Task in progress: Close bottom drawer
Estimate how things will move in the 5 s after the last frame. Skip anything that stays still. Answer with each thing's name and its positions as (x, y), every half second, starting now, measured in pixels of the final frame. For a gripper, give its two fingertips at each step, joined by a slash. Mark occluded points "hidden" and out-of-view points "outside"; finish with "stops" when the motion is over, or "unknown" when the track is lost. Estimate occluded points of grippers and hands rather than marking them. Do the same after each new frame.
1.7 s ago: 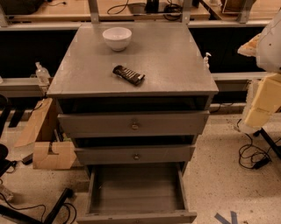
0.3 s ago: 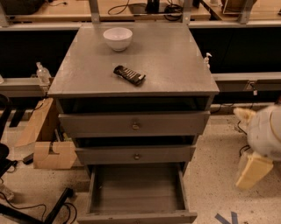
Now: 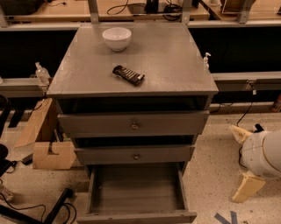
robot gripper with yellow fingers: (231, 127)/(232, 200) (224, 134)/(220, 199) (220, 138)/(213, 201) (217, 151)/(209, 208) (212, 183)/(203, 222) (198, 203)/(193, 221) (191, 212)/(190, 219) (187, 216)/(187, 219) (185, 220)/(184, 222) (180, 222)/(179, 222) (173, 222)/(172, 222)

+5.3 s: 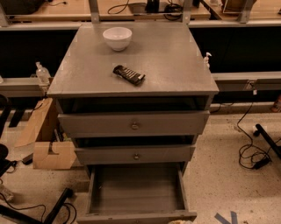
grey wooden drawer: (137, 194) (137, 191) (137, 189) (137, 187) (137, 185) (137, 180) (137, 179) (137, 177) stops
robot gripper with yellow fingers: (169, 222)/(169, 222) (165, 220)/(165, 222) (165, 217)/(165, 219) (163, 214)/(163, 216) (162, 211)/(162, 213) (158, 204)/(158, 206) (158, 202)/(158, 204) (158, 199)/(158, 201) (158, 198)/(158, 200) stops

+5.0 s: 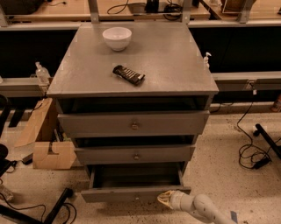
robot gripper with yellow fingers: (158, 196)/(158, 199) (158, 196)/(158, 198) (158, 196)/(158, 198) (157, 195)/(157, 198) (157, 195)/(155, 200) (158, 194)/(156, 205) (161, 192)/(159, 217) (160, 192)/(156, 210) (158, 194)/(156, 203) (157, 194)/(157, 197) (156, 192)/(156, 195)

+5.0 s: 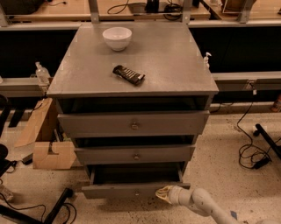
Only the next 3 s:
grey wooden drawer: (137, 172) (137, 169) stops
robot gripper with yellow fingers: (156, 192)/(156, 195) (157, 186)/(157, 189) (157, 183)/(157, 185) (157, 183)/(157, 185) (157, 183)/(157, 185) (156, 183)/(156, 187) (156, 182)/(153, 193)

